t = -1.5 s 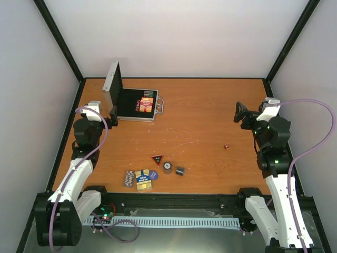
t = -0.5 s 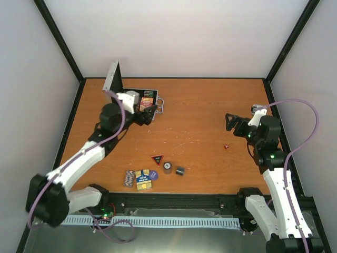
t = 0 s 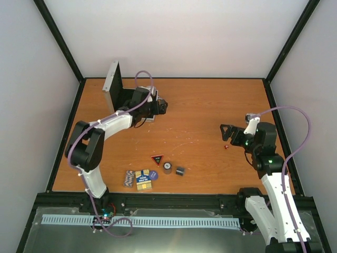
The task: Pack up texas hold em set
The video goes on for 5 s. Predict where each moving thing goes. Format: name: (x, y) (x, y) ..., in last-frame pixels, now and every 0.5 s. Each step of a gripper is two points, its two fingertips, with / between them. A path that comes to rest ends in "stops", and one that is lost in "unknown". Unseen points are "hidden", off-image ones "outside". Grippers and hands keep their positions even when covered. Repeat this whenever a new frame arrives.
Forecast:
aluminum poker case: (131, 96) (131, 96) (131, 96) (135, 100) (137, 103) (139, 107) stops
robot's left gripper: (152, 105)/(167, 104) (150, 109)/(165, 106) (152, 113)/(168, 110) (155, 118)/(171, 116) (158, 133)/(174, 135) (147, 136)/(162, 138) (141, 137)/(154, 138) (122, 133)/(137, 133) stops
robot's right gripper: (221, 126)/(238, 129) (221, 127)/(238, 130) (221, 127)/(237, 130) (220, 127)/(237, 131) (217, 129)/(233, 130) (197, 140)/(210, 134) (148, 173)/(156, 159) (141, 175)/(150, 163) (144, 177)/(153, 165) (146, 178)/(154, 168) (148, 179)/(156, 169)

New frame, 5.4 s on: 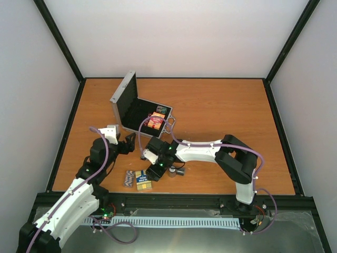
robot's left gripper: (120, 133)/(134, 133) (120, 133)/(134, 133) (119, 133)/(134, 133) (116, 132)/(131, 132) (115, 133)/(130, 132) (115, 133)/(130, 132) (115, 133)/(130, 132) (114, 133)/(131, 132) (115, 133)/(132, 133) (134, 139)/(148, 140) (144, 159)/(159, 161)
robot's right gripper: (148, 180)/(156, 170) (148, 181)/(155, 172) (149, 180)/(155, 173) (148, 169)/(154, 163) (137, 122)/(145, 117) (134, 117)/(142, 113) (134, 117)/(142, 113) (140, 124)/(151, 118) (169, 132)/(186, 123) (191, 136)/(210, 132) (207, 130)/(228, 130)

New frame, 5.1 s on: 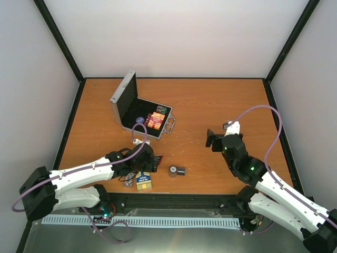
robot's left gripper: (143, 161)/(158, 163) (135, 173)/(149, 172) (136, 177)/(149, 176) (136, 178)/(149, 178) (142, 176)/(155, 177) (142, 178)/(158, 181) stops

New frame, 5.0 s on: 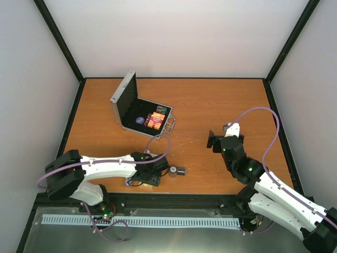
blue and yellow card box: (147, 179) (148, 179) (149, 154) (150, 131) (144, 117) (141, 112) (141, 115) (140, 117) (139, 119) stops
robot's left gripper: (142, 176)/(156, 180) (142, 177)/(156, 179) (146, 165)/(159, 167) (141, 124)/(154, 127) (136, 112)/(148, 116) (134, 108)/(145, 113) (133, 111)/(144, 115) (133, 113)/(144, 118) (132, 117)/(143, 121) (130, 118)/(143, 122) (130, 113)/(142, 117)
robot's right gripper: (211, 131)/(233, 132) (211, 131)/(233, 132) (214, 129)/(235, 131) (207, 113)/(228, 117) (208, 103)/(227, 107) (205, 106)/(223, 108) stops

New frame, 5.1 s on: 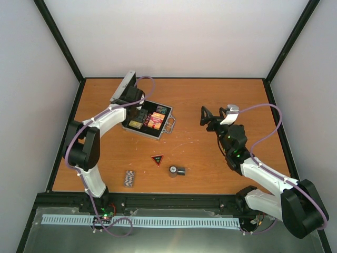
robot's left gripper: (130, 113)/(142, 117) (130, 118)/(141, 122) (130, 120)/(142, 123) (131, 118)/(142, 121) (131, 117)/(142, 120) (131, 117)/(142, 120) (128, 118)/(140, 121) (131, 121)/(143, 124) (132, 125)/(143, 127) (133, 124)/(144, 126) (131, 122)/(143, 124)

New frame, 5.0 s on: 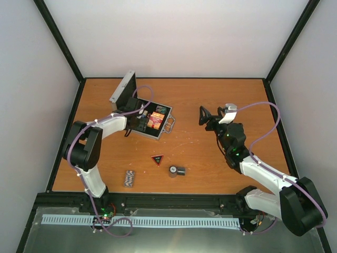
robot's left gripper: (131, 122)/(144, 125) (132, 120)/(143, 122) (134, 123)/(144, 125) (134, 121)/(145, 123) (131, 121)/(143, 123) (141, 123)/(154, 126) (146, 155)/(158, 157) (150, 162)/(162, 164) (154, 158)/(166, 160) (156, 155)/(170, 158) (156, 156)/(170, 160)

